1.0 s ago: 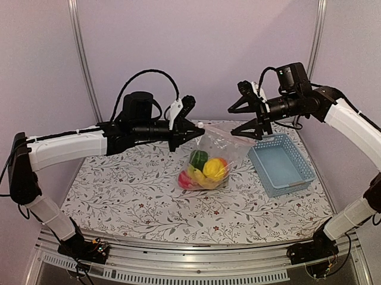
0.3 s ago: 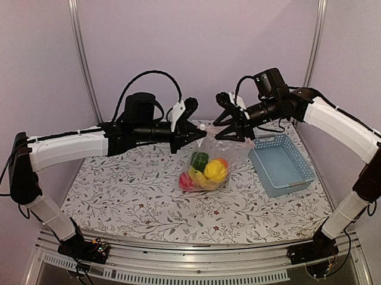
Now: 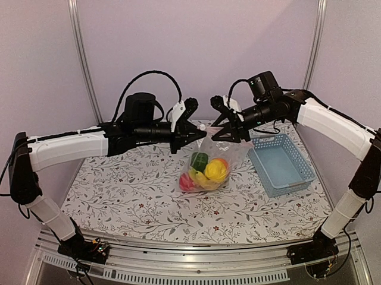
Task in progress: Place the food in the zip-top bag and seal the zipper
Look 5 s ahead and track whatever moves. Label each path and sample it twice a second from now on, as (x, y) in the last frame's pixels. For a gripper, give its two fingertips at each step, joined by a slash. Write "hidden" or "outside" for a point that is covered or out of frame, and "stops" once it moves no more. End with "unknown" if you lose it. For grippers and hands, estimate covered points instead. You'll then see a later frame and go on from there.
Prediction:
clear zip-top bag with toy food: (214, 159) (214, 158) (214, 159) (215, 159) (215, 159) (215, 159) (214, 159) (214, 159) (212, 161) (207, 160) (206, 159)
robot's left gripper: (206, 135)/(206, 135) (201, 132)/(203, 137) (201, 131)/(201, 131) (202, 131)/(202, 131) (202, 132)/(202, 132) (202, 132)/(202, 132) (202, 133)/(202, 133) (202, 131)/(202, 131) (200, 132)/(200, 132) (191, 131)/(191, 131) (181, 129)/(181, 129)
robot's right gripper: (213, 139)/(212, 129) (211, 136)/(211, 135) (212, 138)/(211, 133) (210, 130)/(209, 122) (206, 132)/(205, 125) (205, 131)/(204, 127) (204, 130)/(204, 127) (204, 130)/(204, 128) (205, 131)/(205, 129) (213, 136)/(213, 135) (228, 138)/(228, 137)

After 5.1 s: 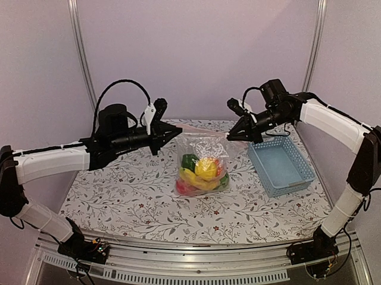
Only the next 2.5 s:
clear zip-top bag with toy food: (206, 159) (205, 159) (204, 159) (200, 158) (195, 157) (191, 160)
robot's left gripper: (180, 129)/(180, 129) (175, 129)/(175, 129) (174, 128)/(174, 128) (179, 108)/(179, 108) (172, 120)/(175, 124) (136, 105)/(153, 114)
robot's right gripper: (230, 138)/(230, 137) (240, 144)/(240, 143) (245, 147)/(245, 146) (243, 121)/(243, 119) (239, 134)/(241, 127) (255, 125)/(263, 114)

